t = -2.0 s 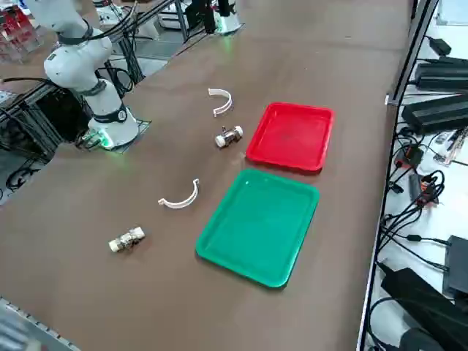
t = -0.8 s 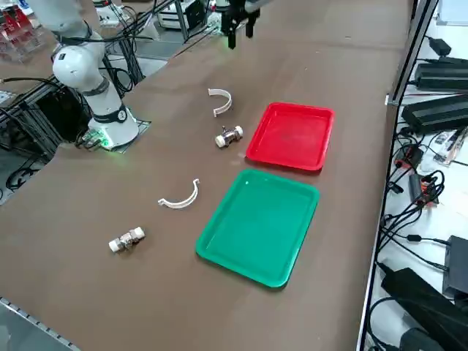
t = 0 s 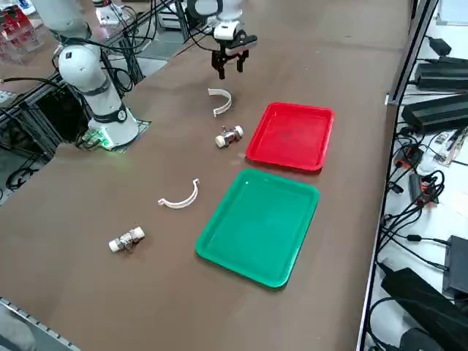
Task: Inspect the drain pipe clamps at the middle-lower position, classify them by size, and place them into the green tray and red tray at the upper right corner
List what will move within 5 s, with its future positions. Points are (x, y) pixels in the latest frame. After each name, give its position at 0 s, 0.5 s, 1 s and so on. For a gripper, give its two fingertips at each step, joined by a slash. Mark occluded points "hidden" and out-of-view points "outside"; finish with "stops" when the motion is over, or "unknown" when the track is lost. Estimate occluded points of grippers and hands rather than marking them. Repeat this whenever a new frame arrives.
white curved pipe clamp: (222, 102) (222, 102) (222, 102) (222, 102) (233, 94) (245, 86) (255, 94) (265, 116) (271, 130) (276, 134) (281, 139)
gripper: (222, 79)/(241, 72) (222, 90)/(239, 84) (221, 97)/(238, 91) (225, 100)/(236, 96) (235, 95)/(236, 95) (252, 81)/(253, 80) (269, 85)/(270, 84) (278, 111)/(280, 110) (281, 129)/(283, 128) (290, 132)/(294, 131) (276, 128)/(291, 120)

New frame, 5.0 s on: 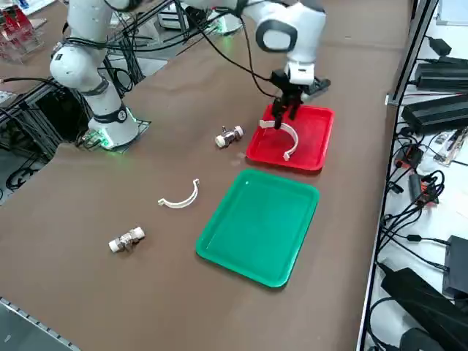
white curved pipe clamp: (180, 195) (180, 195) (180, 195) (180, 195) (180, 195) (180, 195) (179, 194) (178, 193) (200, 189) (218, 194) (232, 208)
gripper: (276, 128)/(291, 120) (241, 133)/(253, 120) (200, 166)/(205, 147) (184, 187)/(181, 167) (184, 201)/(177, 183) (184, 208)/(178, 193) (183, 206)/(179, 200) (182, 203)/(182, 202) (196, 196)/(195, 195) (232, 208)/(232, 206) (249, 224)/(248, 222)

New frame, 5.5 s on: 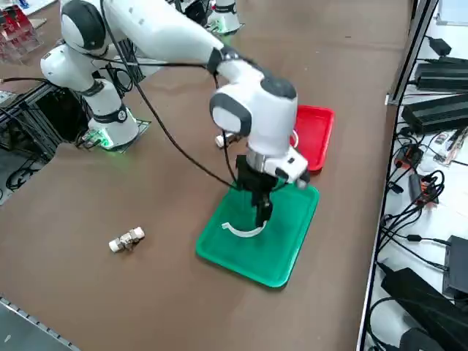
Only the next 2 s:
gripper: (258, 225)/(254, 206) (277, 158)/(278, 132) (257, 69)/(267, 47) (224, 47)/(239, 28) (211, 39)/(227, 22)

